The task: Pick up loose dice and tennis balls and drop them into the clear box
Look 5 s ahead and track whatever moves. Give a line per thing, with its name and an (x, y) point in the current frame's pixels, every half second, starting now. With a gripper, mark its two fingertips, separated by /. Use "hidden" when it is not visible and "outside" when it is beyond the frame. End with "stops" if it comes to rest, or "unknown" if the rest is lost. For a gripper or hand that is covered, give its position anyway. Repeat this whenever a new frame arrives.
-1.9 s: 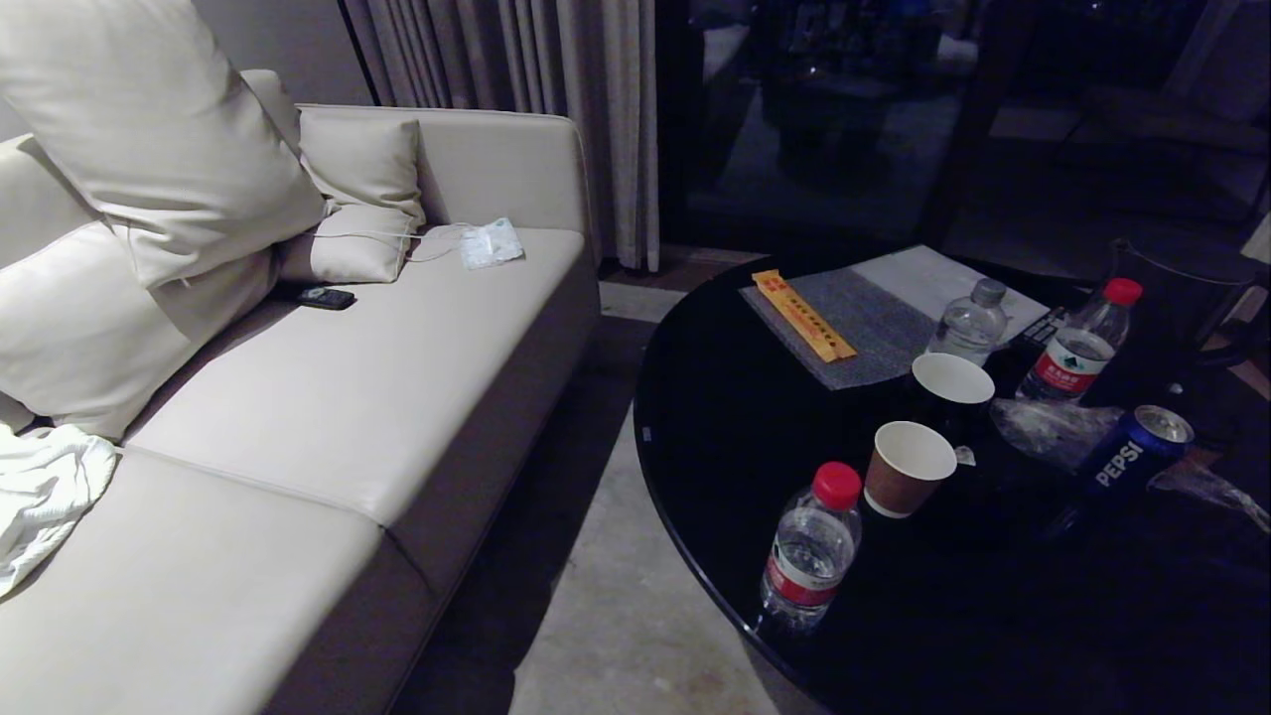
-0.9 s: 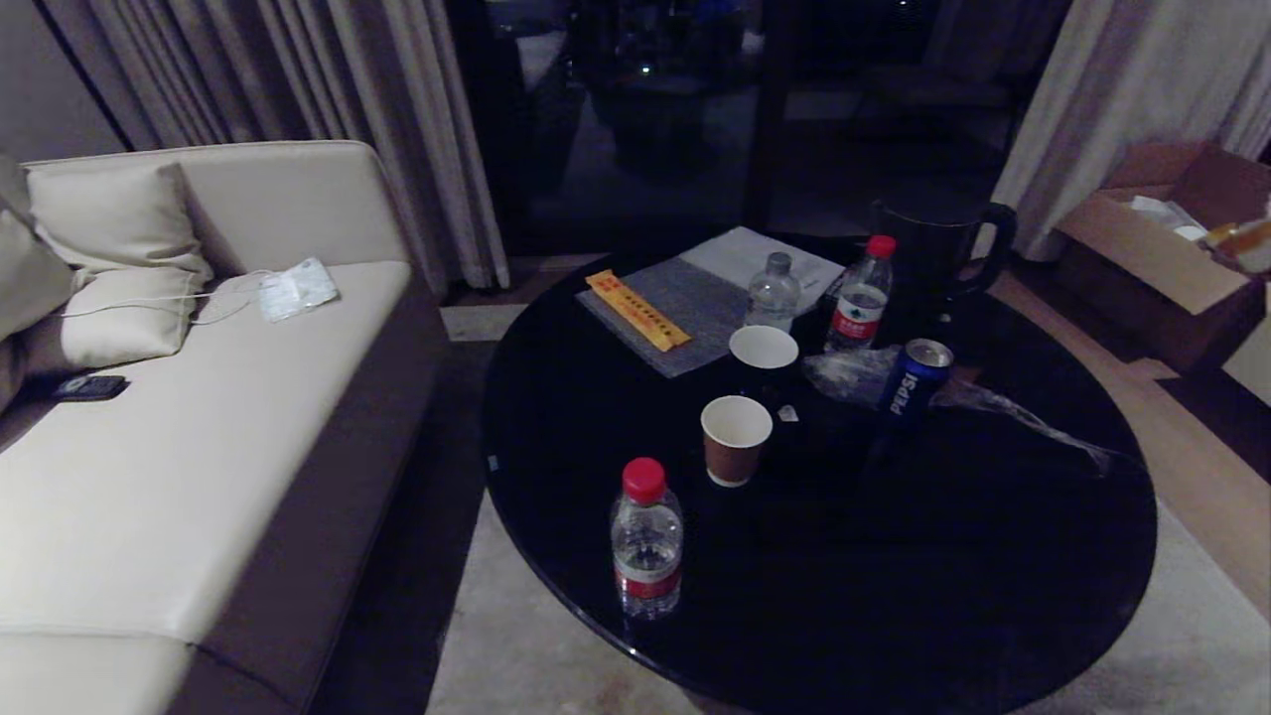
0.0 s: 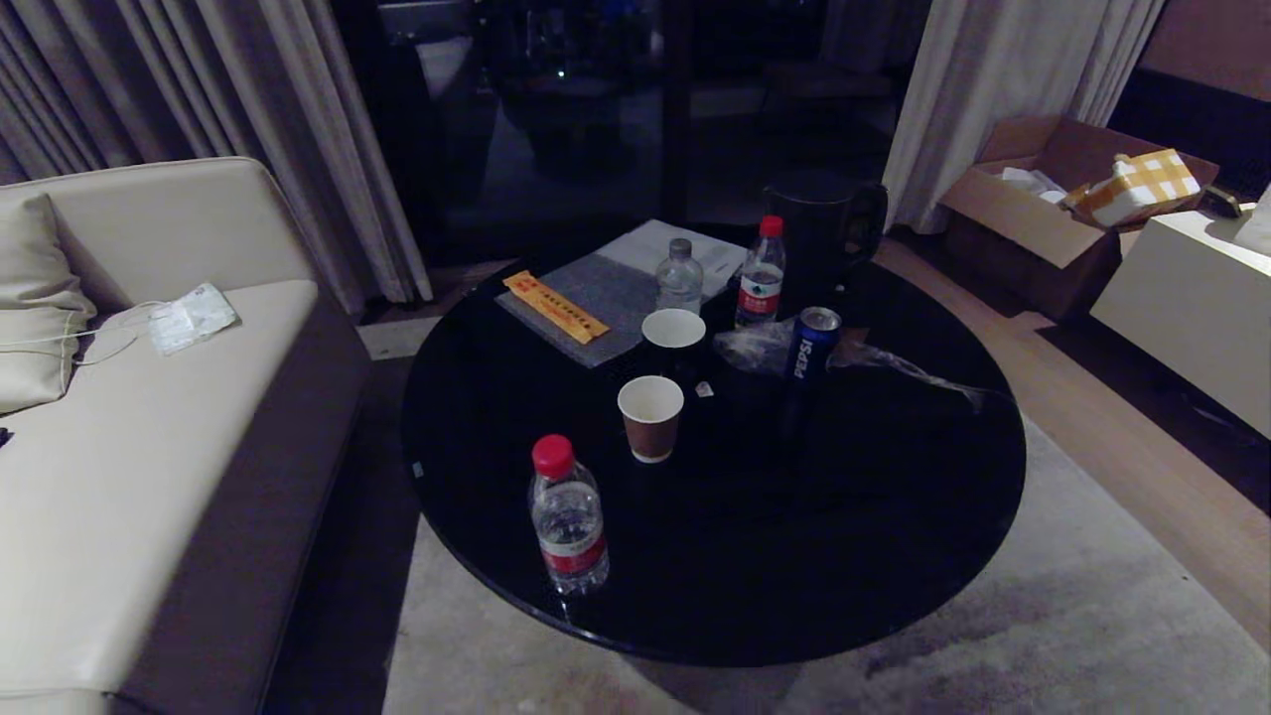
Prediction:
tennis ball: hidden hidden hidden hidden hidden hidden hidden (919, 648) (921, 644) (925, 621) (931, 596)
clear plastic lid: hidden (1043, 713) (1015, 687) (991, 639) (975, 609) (916, 577) (808, 538) (708, 514) (703, 509) (703, 481) (705, 450)

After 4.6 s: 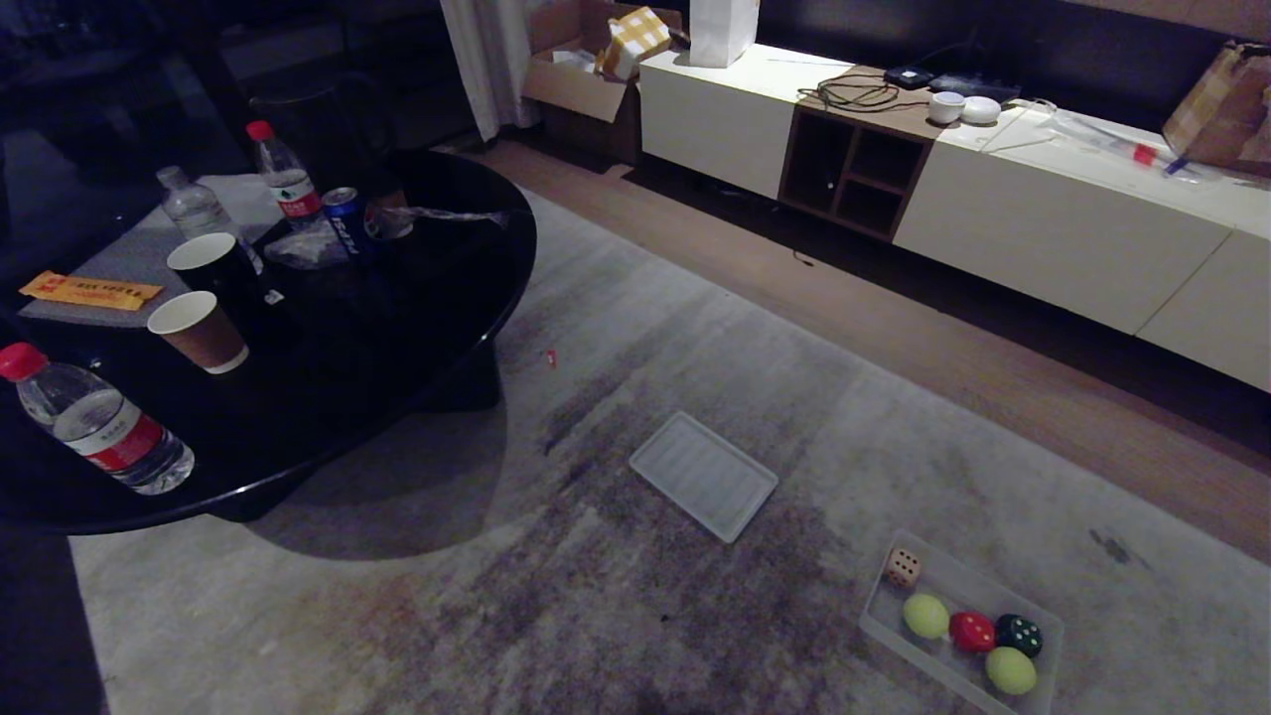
yellow die: hidden hidden hidden hidden hidden hidden hidden hidden hidden (1165, 515) (1020, 475)
tennis ball: (925, 616) (932, 591) (939, 565) (950, 543) (962, 522) (974, 500) (995, 483) stops
clear plastic lid: (703, 475) (705, 444) (707, 413) (711, 382) (715, 350) (719, 318) (723, 282) stops
robot's right gripper: outside outside outside outside outside outside outside outside outside (1132, 488)/(1196, 508) (1008, 465)/(1056, 485)

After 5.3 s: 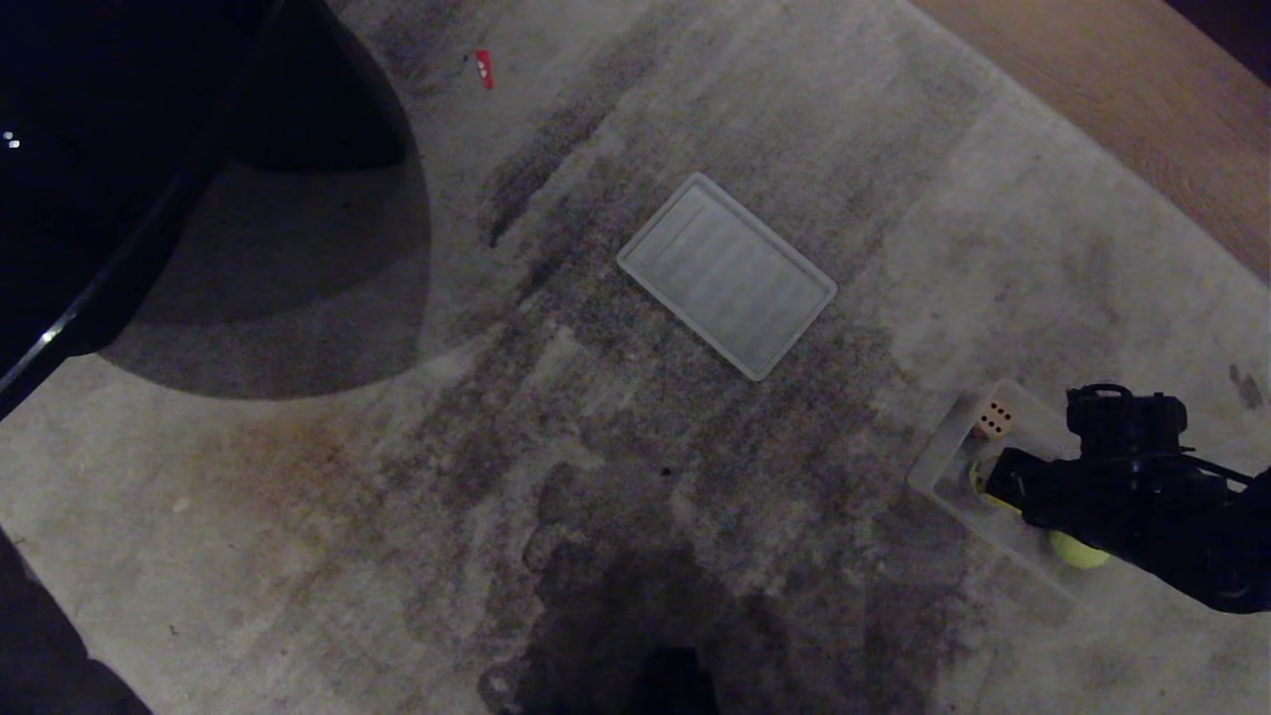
yellow die: (993, 479) (963, 480) (969, 469) (969, 469) (969, 469) (969, 469) (969, 469) (968, 468) (978, 476) (1068, 548) (1116, 598)
tennis ball: (999, 479) (1016, 472) (1023, 459) (1023, 459) (1023, 459) (1023, 459) (1023, 459) (1022, 458) (1033, 468) (1122, 552) (1166, 608)
clear plastic lid: (725, 276) (725, 276) (725, 276) (725, 276) (725, 276) (725, 276) (725, 276) (724, 276) (740, 279) (862, 303) (937, 329)
robot's right gripper: (994, 472)/(1040, 492) (981, 476)/(1049, 506) (1027, 477)/(1093, 506) (1191, 581)/(1194, 582) outside outside stops

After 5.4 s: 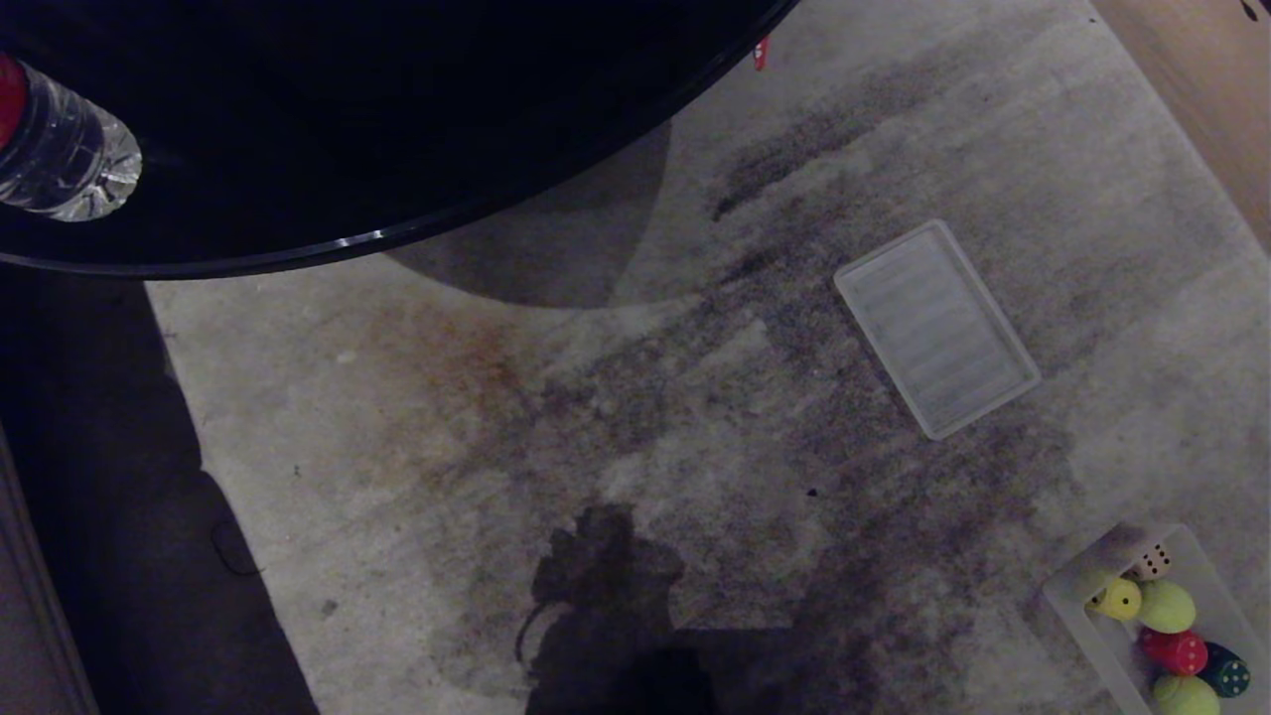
yellow die: (1114, 598) (1117, 605) (1120, 613) (1123, 619) (1133, 612) (1142, 606) stops
tennis ball: (1166, 608) (1168, 615) (1170, 621) (1173, 627) (1184, 620) (1194, 614) stops
clear plastic lid: (935, 328) (939, 332) (942, 337) (946, 340) (964, 322) (977, 308) stops
robot's right gripper: outside outside outside outside outside outside outside (1153, 421)/(1155, 422) (1068, 391)/(1113, 418) (1033, 400)/(1096, 451) (996, 387)/(1054, 443)

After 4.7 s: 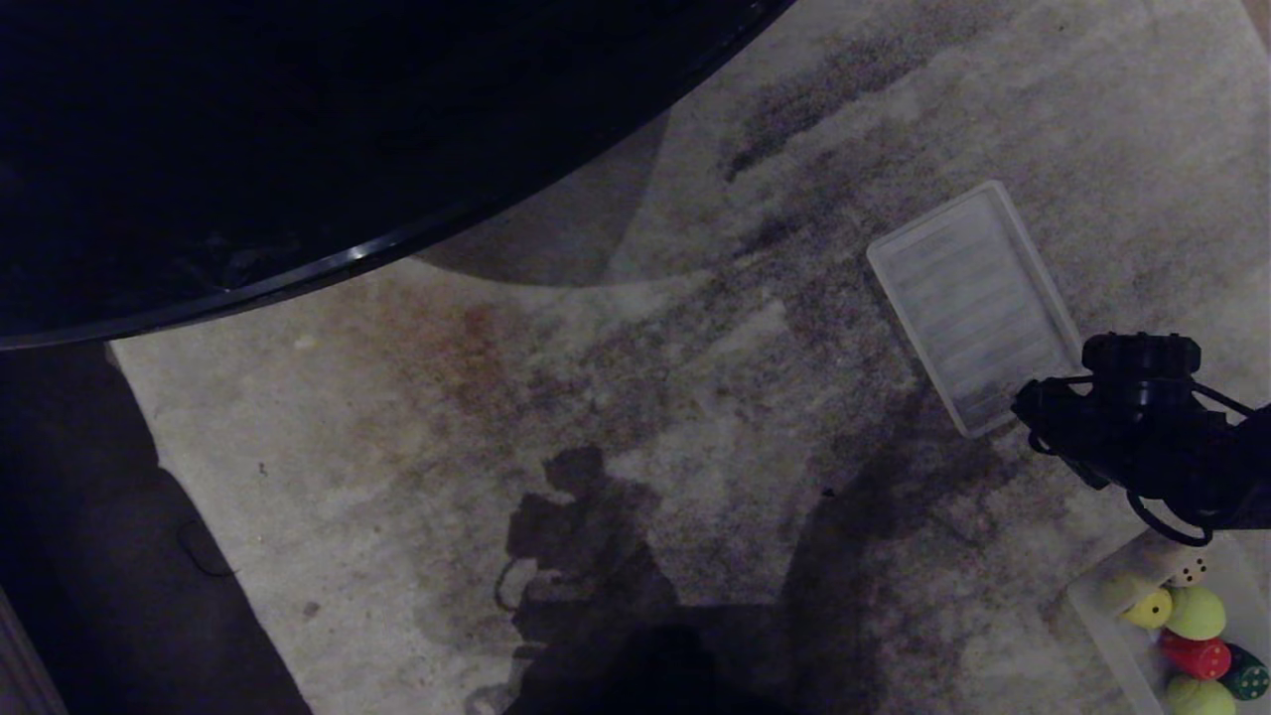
clear plastic lid: (977, 308) (978, 311) (983, 322) (982, 305) (1003, 295) (1032, 304) (1058, 353) (1108, 524) (1198, 657) (1156, 677) (1133, 676)
robot's right gripper: (1017, 394)/(1078, 449) (996, 400)/(1035, 441) (1004, 412)/(1029, 438) (1045, 410)/(1046, 412) (1100, 394)/(1102, 396) (1189, 386)/(1192, 388) (1250, 438)/(1253, 440) outside outside outside outside

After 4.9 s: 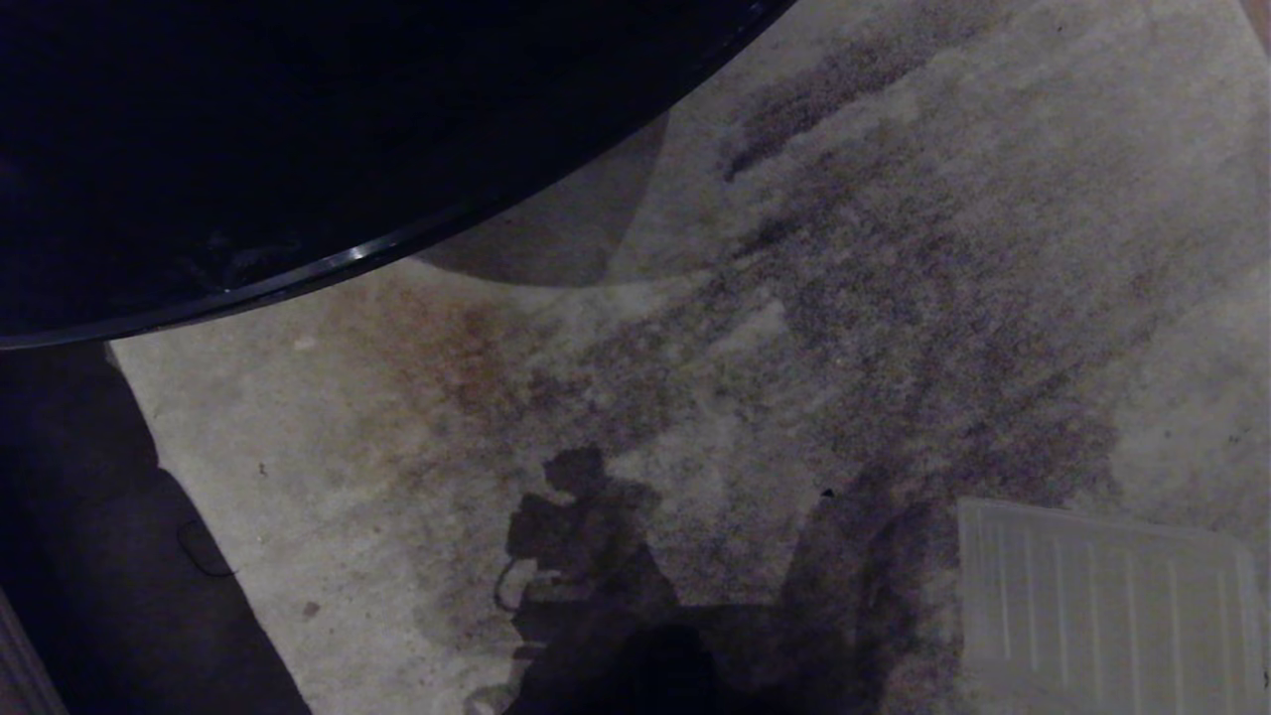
yellow die: hidden hidden hidden hidden hidden hidden (1148, 493) (1146, 483) (1054, 404) (929, 337) (907, 325)
tennis ball: hidden hidden hidden hidden hidden hidden (1199, 503) (1198, 491) (1116, 404) (991, 322) (968, 309)
clear plastic lid: (1134, 677) (1127, 671) (1149, 656) (1154, 655) (1154, 657) (1154, 649) (1154, 661) (1152, 665) (1134, 665) (1143, 667) (1147, 661)

